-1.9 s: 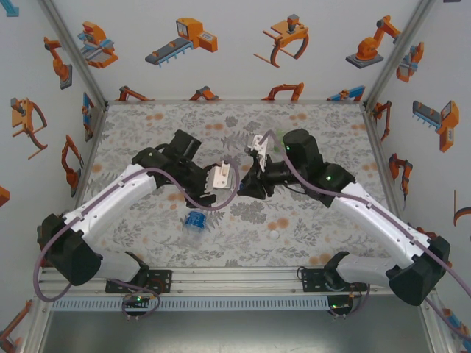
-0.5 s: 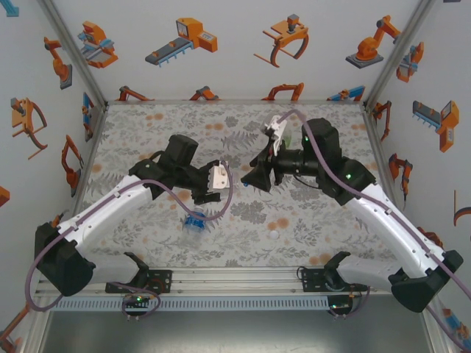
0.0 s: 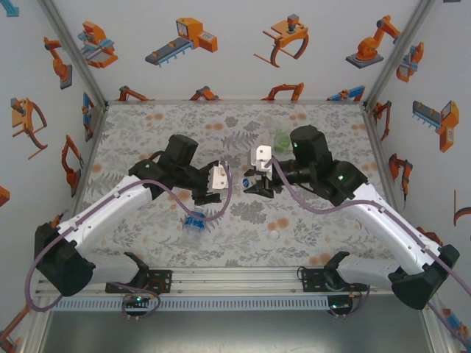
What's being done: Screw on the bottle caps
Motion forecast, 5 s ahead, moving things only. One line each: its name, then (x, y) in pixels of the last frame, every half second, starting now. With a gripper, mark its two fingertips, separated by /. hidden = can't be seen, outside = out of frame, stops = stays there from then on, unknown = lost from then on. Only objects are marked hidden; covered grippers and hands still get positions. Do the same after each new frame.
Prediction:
robot's right gripper: (239, 187)/(239, 172) (237, 188)/(237, 174) (236, 188)/(237, 174) (236, 185)/(237, 175) (238, 166)/(245, 168) (240, 159)/(250, 163) (239, 170)/(245, 156) (237, 184)/(238, 168) (237, 186)/(238, 171) (237, 182)/(238, 172) (245, 165)/(251, 167)

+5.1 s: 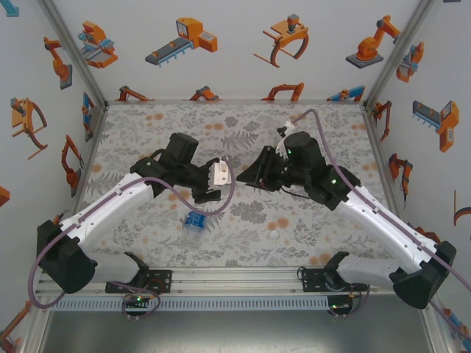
robot's right gripper: (245, 164)/(251, 168) (249, 157)/(258, 157) (244, 176)/(249, 161) (238, 186)/(240, 171) (239, 183)/(241, 173) (246, 165)/(252, 166) (248, 160)/(257, 163) (244, 178)/(251, 161) (239, 187)/(241, 172) (238, 187)/(238, 176) (242, 169)/(247, 168)

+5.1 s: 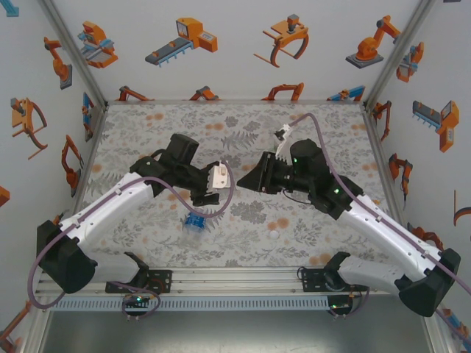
clear unlabeled plastic bottle: (215, 185) (216, 182) (218, 179) (219, 174) (224, 169) (228, 163) (233, 157) (246, 149) (258, 141) stops
white cap with blue top: (242, 185) (243, 182) (244, 177) (245, 171) (244, 164) (243, 156) (243, 151) hidden hidden hidden hidden
robot's left gripper: (229, 183)/(227, 200) (229, 181)/(227, 198) (229, 178)/(229, 195) (229, 173)/(230, 190) (229, 172)/(230, 188) (227, 165)/(231, 191) (201, 140)/(217, 162) (169, 139)/(189, 140) (167, 142)/(186, 141) (172, 143)/(190, 143) (182, 155)/(200, 153)
robot's right gripper: (244, 168)/(249, 169) (246, 162)/(253, 168) (248, 150)/(260, 156) (242, 154)/(250, 160) (241, 153)/(249, 159) (241, 152)/(248, 156) (244, 131)/(252, 133) (253, 116)/(261, 115) (253, 117)/(262, 116) (251, 119)/(262, 116) (251, 113)/(264, 110)

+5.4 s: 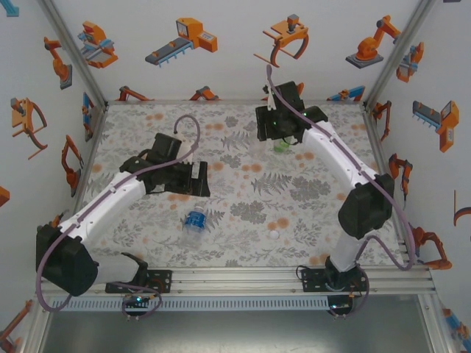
plastic bottle with blue label: (194, 224) (194, 224) (194, 224) (194, 224) (196, 218) (196, 198) (196, 161) (200, 152) stops
white cap with blue top: (274, 235) (274, 235) (274, 235) (274, 235) (274, 235) (274, 235) (274, 235) (274, 235) (275, 234) (274, 231) (262, 214)
robot's left gripper: (189, 178)/(210, 180) (185, 212)/(206, 216) (187, 221)/(206, 225) (186, 227)/(204, 231) (187, 227)/(202, 230) (192, 198)/(207, 202) (194, 159)/(206, 165) (205, 147)/(213, 157) (205, 149)/(213, 159) (205, 149)/(212, 160) (201, 149)/(209, 160)
robot's right gripper: (259, 123)/(273, 122) (259, 139)/(272, 139) (258, 139)/(271, 139) (258, 139)/(271, 139) (258, 141)/(271, 141) (260, 148)/(272, 148) (263, 174)/(275, 174) (269, 214)/(280, 214) (274, 221)/(282, 222) (273, 220)/(275, 220) (259, 198)/(259, 198)

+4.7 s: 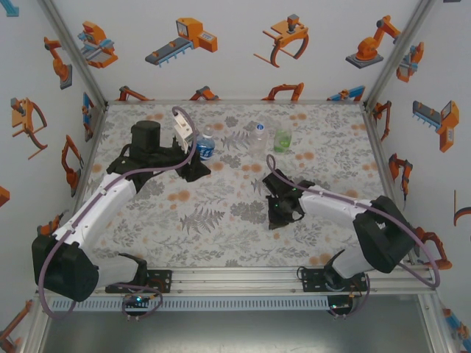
plastic bottle with blue label: (203, 149) (198, 155) (192, 161) (193, 161) (194, 162) (194, 163) stops
white cap with blue top: (272, 228) (257, 208) (248, 197) (248, 197) (247, 198) (247, 198) (246, 198) (244, 199) (246, 194) (249, 192) (249, 192)
robot's left gripper: (204, 149)/(212, 160) (196, 150)/(206, 162) (193, 158)/(202, 169) (193, 158)/(203, 169) (194, 159)/(204, 171) (195, 160)/(205, 171) stops
robot's right gripper: (271, 216)/(271, 216) (250, 188)/(250, 188) (244, 186)/(246, 186) (245, 185)/(251, 184) (237, 185)/(246, 183) (237, 189)/(247, 187) (236, 190)/(246, 187) (238, 189)/(242, 189) (247, 182)/(254, 184) (245, 175)/(257, 176) (245, 184)/(255, 184)

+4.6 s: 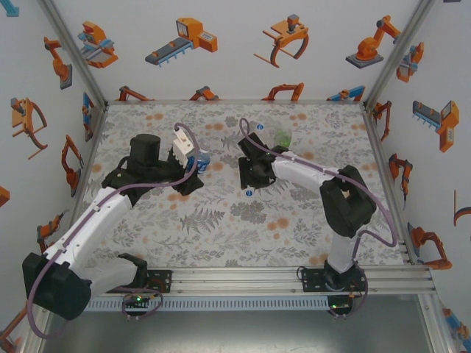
plastic bottle with blue label: (197, 163) (197, 164) (199, 165) (200, 166) (201, 167) (201, 168) (201, 167) (203, 160) (208, 163) (212, 176) (214, 179)
white cap with blue top: (249, 192) (249, 192) (249, 192) (249, 192) (249, 192) (250, 191) (250, 187) (245, 173) (243, 171) (241, 175) (240, 176)
robot's left gripper: (197, 161)/(206, 173) (199, 162)/(208, 174) (201, 164)/(209, 176) (201, 165)/(210, 177) (202, 167)/(210, 178) (202, 167)/(211, 179) (201, 167)/(210, 178) (203, 156)/(211, 169) (217, 162)/(219, 177) (220, 177)/(220, 193) (222, 179)/(221, 195)
robot's right gripper: (244, 176)/(255, 176) (244, 184)/(254, 183) (244, 183)/(253, 182) (244, 182)/(253, 181) (243, 182)/(252, 180) (243, 184)/(252, 182) (244, 180)/(252, 178) (239, 158)/(246, 155) (236, 163)/(240, 156) (237, 173)/(238, 163) (235, 175)/(236, 166)

